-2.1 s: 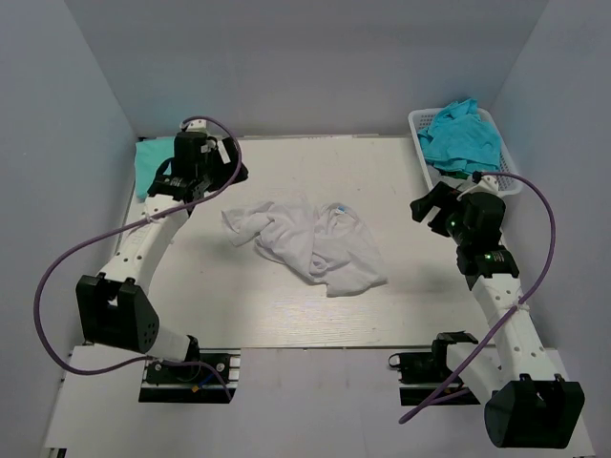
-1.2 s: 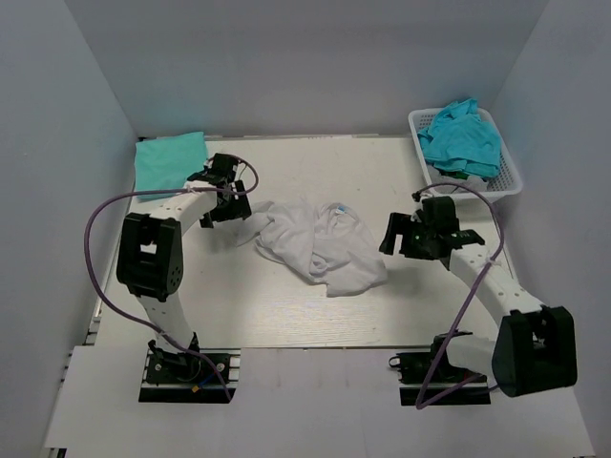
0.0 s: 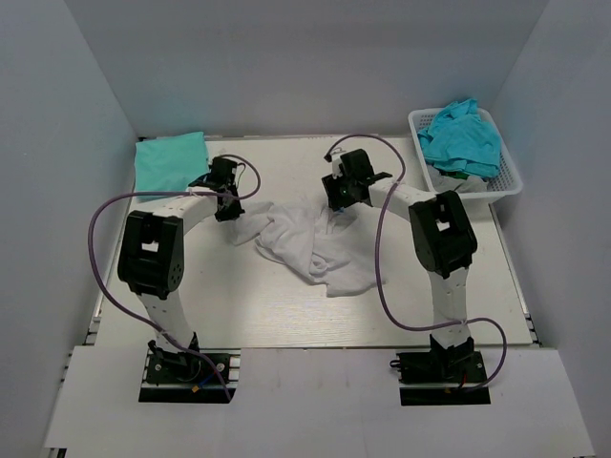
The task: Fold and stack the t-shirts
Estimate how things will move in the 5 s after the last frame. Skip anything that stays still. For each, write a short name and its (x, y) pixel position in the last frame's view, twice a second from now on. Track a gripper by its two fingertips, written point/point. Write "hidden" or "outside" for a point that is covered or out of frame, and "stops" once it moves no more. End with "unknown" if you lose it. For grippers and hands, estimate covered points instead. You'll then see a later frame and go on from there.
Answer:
white t-shirt: (311, 244) (314, 233) (312, 167) (320, 186) (322, 192) (313, 231) (317, 252) (315, 237) stops
robot's left gripper: (234, 217)/(234, 217) (233, 206)/(233, 206) (197, 154)/(197, 154) (123, 166)/(123, 166) (96, 185)/(96, 185) (121, 167)/(121, 167) (214, 198)/(215, 198) (201, 187)/(228, 175) (235, 269)/(262, 259) (245, 323)/(272, 319) (260, 305)/(260, 305)
robot's right gripper: (330, 205)/(343, 199) (342, 193)/(342, 193) (411, 127)/(411, 127) (507, 119)/(507, 119) (531, 138)/(531, 138) (491, 142)/(491, 142) (395, 183)/(395, 183) (368, 168)/(395, 171) (393, 220)/(421, 230) (406, 240)/(434, 252) (409, 258)/(438, 270)

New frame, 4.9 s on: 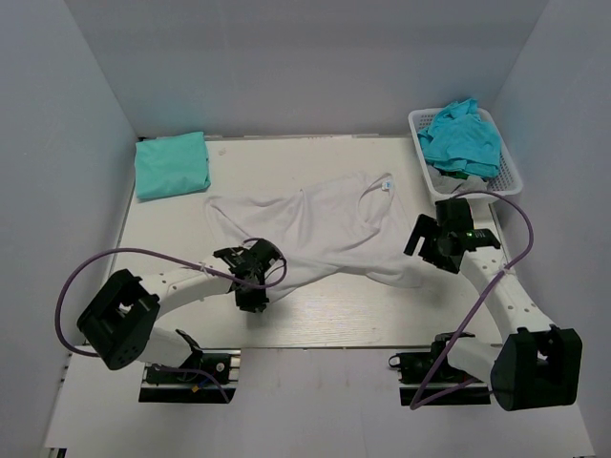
white t-shirt: (315, 237) (319, 230) (319, 230) (319, 229) (319, 229) (319, 229) (319, 229) (319, 228) (321, 225) (319, 216) (327, 187)
robot's left gripper: (256, 310)/(261, 309) (273, 265)/(273, 265) (270, 255)/(270, 255) (270, 236)/(270, 236) (249, 231)/(279, 226) (256, 226)/(280, 224) (275, 226)/(284, 226) (285, 225)/(285, 225) (274, 207)/(274, 207) (260, 203)/(260, 203) (214, 144)/(214, 144)
robot's right gripper: (409, 253)/(438, 265) (403, 280)/(430, 290) (407, 281)/(407, 281) (404, 250)/(404, 250) (408, 258)/(409, 259) (413, 262)/(415, 262) (418, 268)/(420, 269) (417, 275)/(423, 278) (410, 277)/(421, 282) (412, 245)/(412, 245) (466, 143)/(466, 143)

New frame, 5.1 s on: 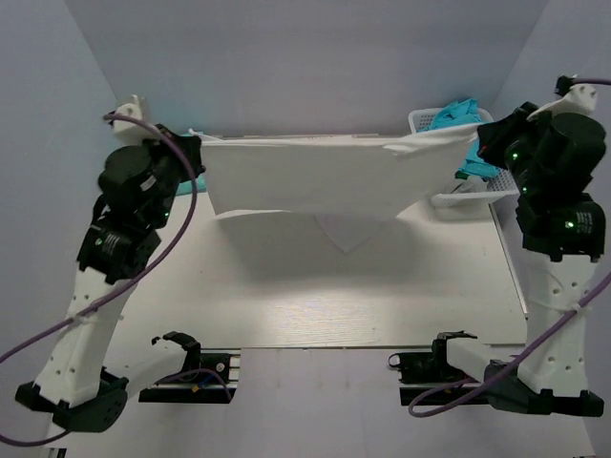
white t-shirt: (329, 181) (329, 193) (323, 252) (324, 274) (316, 256) (313, 252) (314, 261) (315, 267) (315, 266) (315, 262) (317, 246)
robot's left gripper: (197, 136)/(197, 136) (116, 129)/(116, 129) (89, 149)/(89, 149) (212, 155)/(212, 155) (234, 182)/(234, 182) (235, 180)/(235, 180) (220, 192)/(220, 192) (200, 237)/(227, 225) (214, 203)/(240, 189) (225, 215)/(250, 203) (222, 205)/(246, 192)
robot's right gripper: (483, 126)/(483, 126) (563, 117)/(563, 117) (598, 141)/(598, 141) (441, 144)/(441, 144) (394, 162)/(394, 162) (391, 171)/(391, 171) (404, 221)/(404, 221) (390, 272)/(409, 285) (382, 217)/(405, 230) (375, 221)/(397, 233) (374, 193)/(398, 202)

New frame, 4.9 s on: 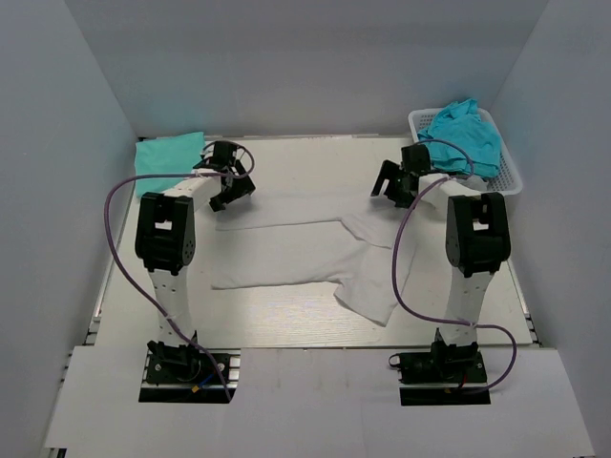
white t-shirt: (317, 246) (317, 245) (317, 245) (317, 245) (317, 245) (316, 244) (315, 233) (314, 223) (314, 219) (314, 217) (311, 214)
robot's left gripper: (223, 207)/(247, 194) (204, 214)/(229, 197) (200, 294)/(225, 273) (216, 280)/(216, 280) (217, 280)/(217, 280) (217, 278)/(217, 278) (219, 246)/(219, 246) (216, 233)/(216, 233) (205, 226)/(226, 208) (209, 212)/(231, 192) (217, 212)/(240, 194)
robot's right gripper: (374, 195)/(397, 204) (372, 200)/(398, 204) (367, 302)/(393, 304) (371, 316)/(399, 321) (369, 318)/(396, 324) (374, 309)/(374, 309) (375, 254)/(375, 254) (385, 206)/(385, 206) (370, 182)/(378, 184) (365, 202)/(389, 208) (324, 197)/(344, 202)

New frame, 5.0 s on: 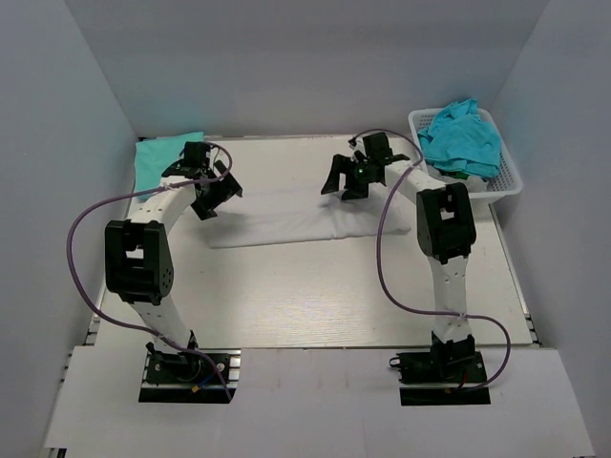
white t-shirt: (311, 214) (310, 214) (308, 226) (312, 238) (313, 240) (313, 240) (313, 232) (319, 213) stops
robot's left gripper: (217, 214)/(240, 196) (230, 206)/(252, 190) (236, 238)/(260, 224) (296, 278)/(320, 266) (268, 269)/(297, 260) (239, 280)/(268, 266) (246, 279)/(274, 266) (267, 286)/(294, 278) (278, 297)/(301, 292) (292, 294)/(299, 293) (298, 289)/(298, 289)
robot's right gripper: (323, 192)/(342, 197) (346, 193)/(370, 199) (356, 205)/(380, 212) (324, 175)/(342, 172) (326, 157)/(350, 154) (312, 244)/(337, 243) (317, 224)/(341, 226) (322, 216)/(346, 216) (343, 289)/(366, 293) (342, 287)/(355, 291) (351, 286)/(351, 286)

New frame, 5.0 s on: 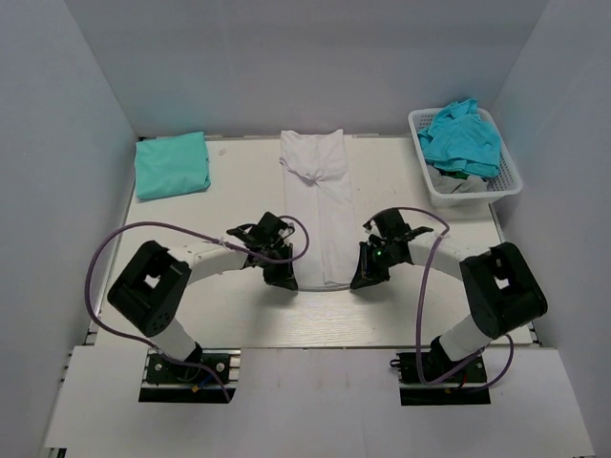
white t-shirt: (318, 210) (320, 235) (320, 218) (321, 210) (321, 208) (321, 208) stops
robot's left gripper: (297, 288)/(297, 288) (290, 311)/(290, 311) (296, 268)/(296, 268) (293, 225)/(293, 225) (293, 222)/(293, 222) (287, 218)/(305, 211) (267, 192)/(291, 179) (243, 242)/(270, 230) (233, 258)/(261, 246) (249, 251)/(276, 240) (288, 235)/(310, 225)
robot's right gripper: (352, 286)/(352, 286) (353, 320)/(353, 320) (346, 262)/(346, 262) (346, 222)/(346, 222) (345, 217)/(345, 217) (335, 206)/(344, 209) (334, 185)/(354, 194) (295, 214)/(312, 215) (286, 200)/(303, 206) (295, 188)/(310, 193) (315, 219)/(330, 226)

